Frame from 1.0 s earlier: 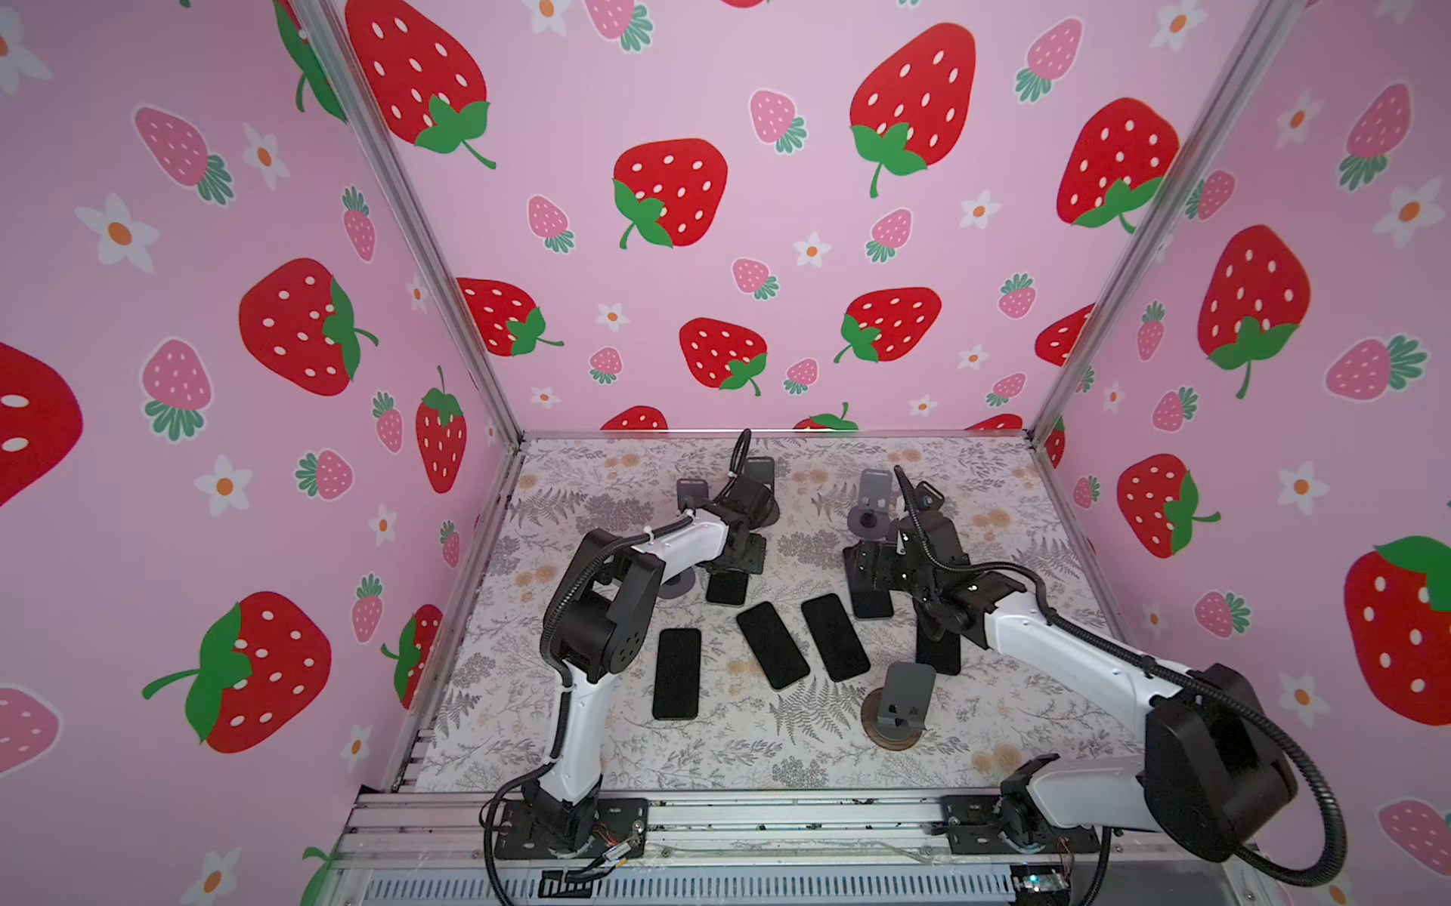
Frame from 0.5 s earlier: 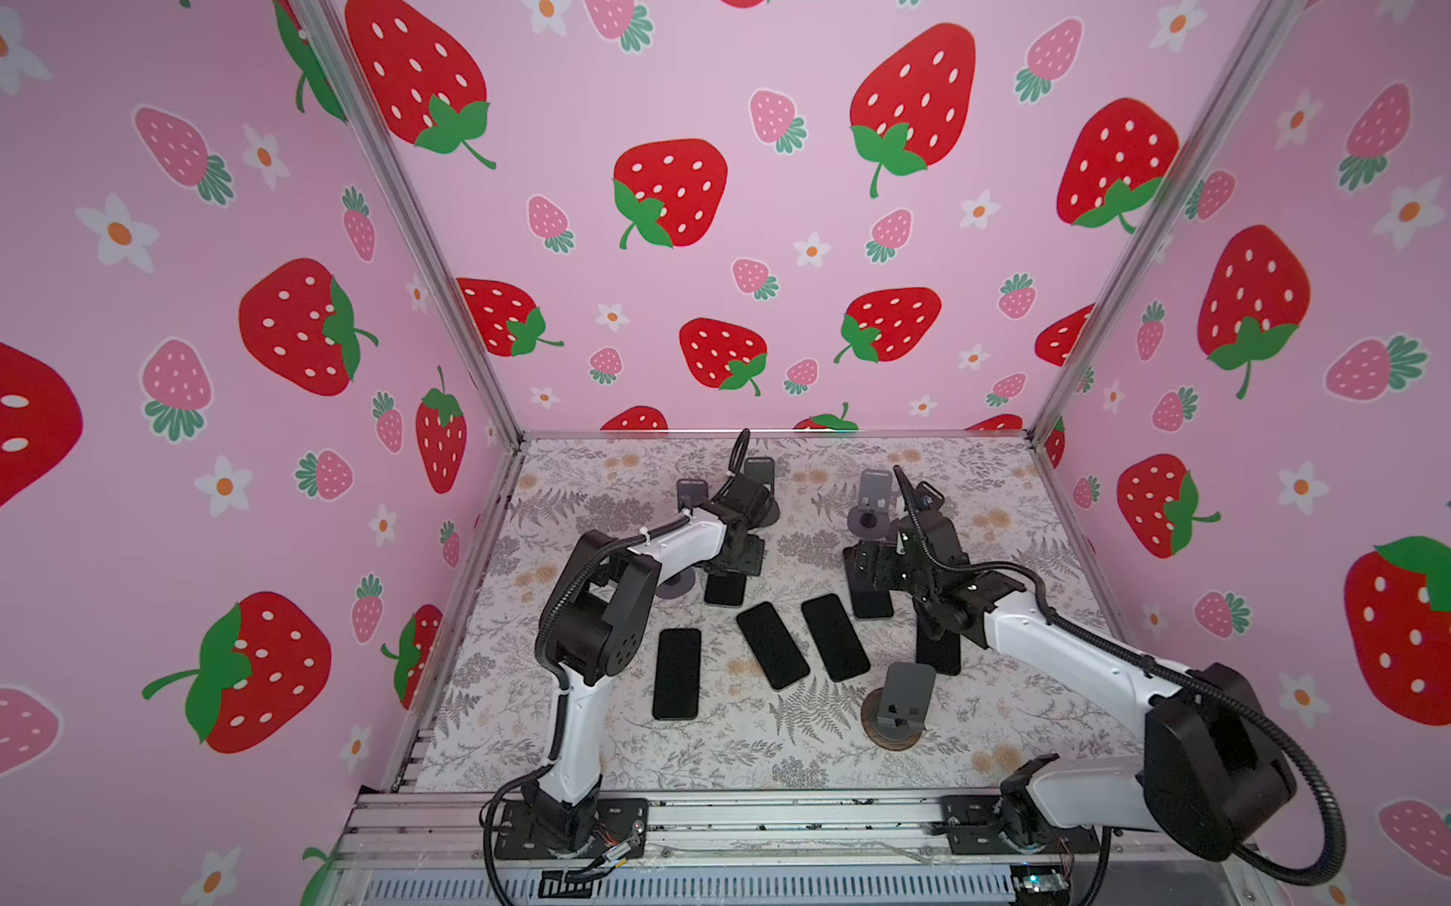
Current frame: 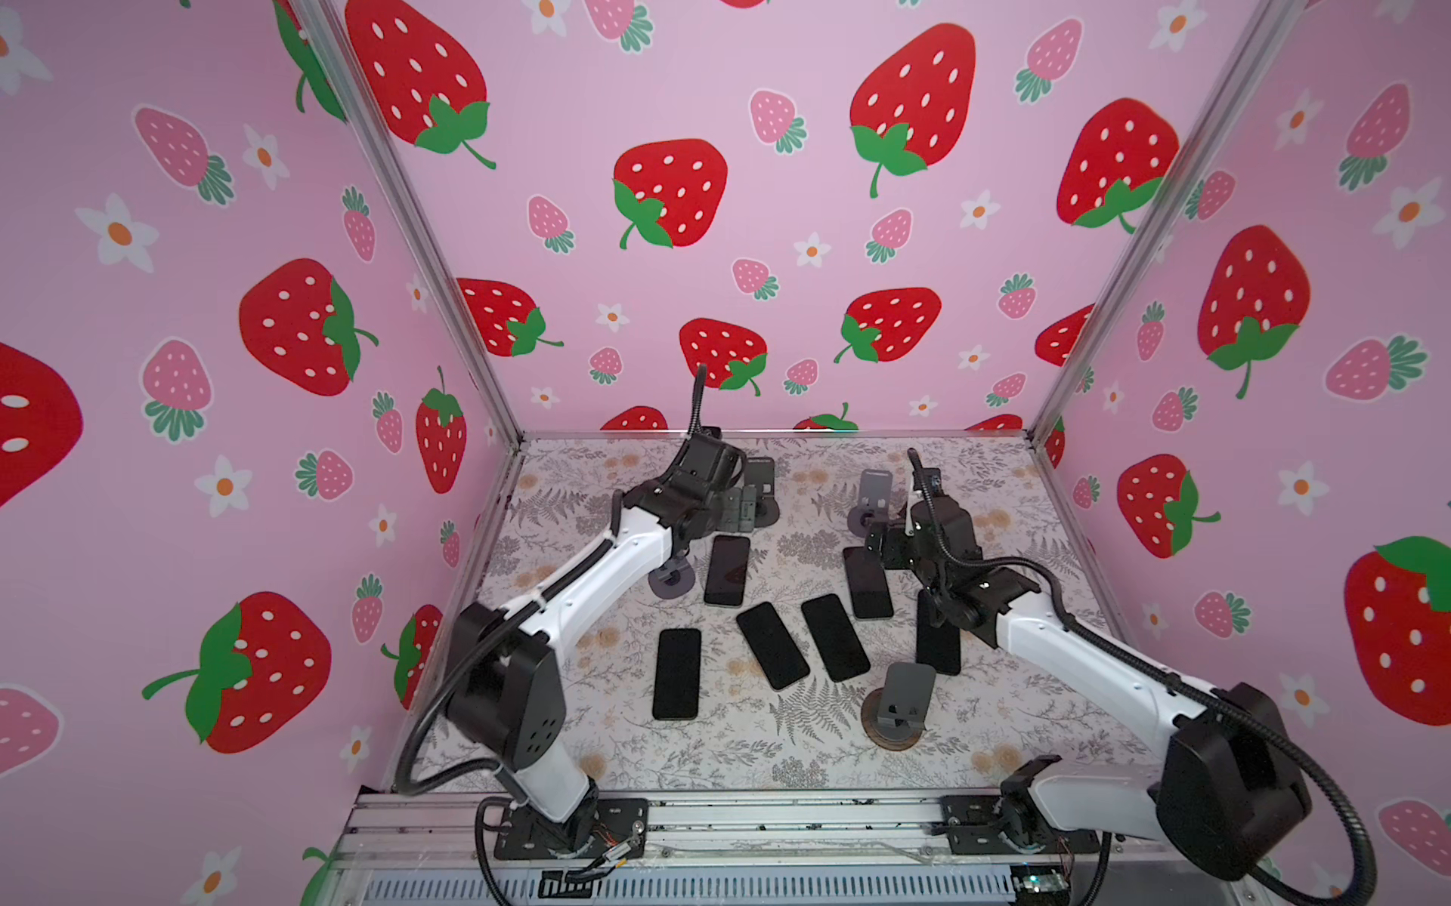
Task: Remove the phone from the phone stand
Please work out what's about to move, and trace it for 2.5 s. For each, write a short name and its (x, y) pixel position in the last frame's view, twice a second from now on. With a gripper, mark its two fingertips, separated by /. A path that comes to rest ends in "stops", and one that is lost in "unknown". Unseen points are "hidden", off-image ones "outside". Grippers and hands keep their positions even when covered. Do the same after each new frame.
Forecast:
robot's left gripper: (689, 501)/(746, 506) (569, 559)/(631, 547) (555, 577)/(615, 572) (570, 574)/(625, 568) (577, 557)/(630, 553) (580, 559)/(633, 556)
robot's right gripper: (869, 517)/(923, 521) (937, 525)/(998, 531) (976, 567)/(1036, 579) (958, 549)/(1016, 554) stops

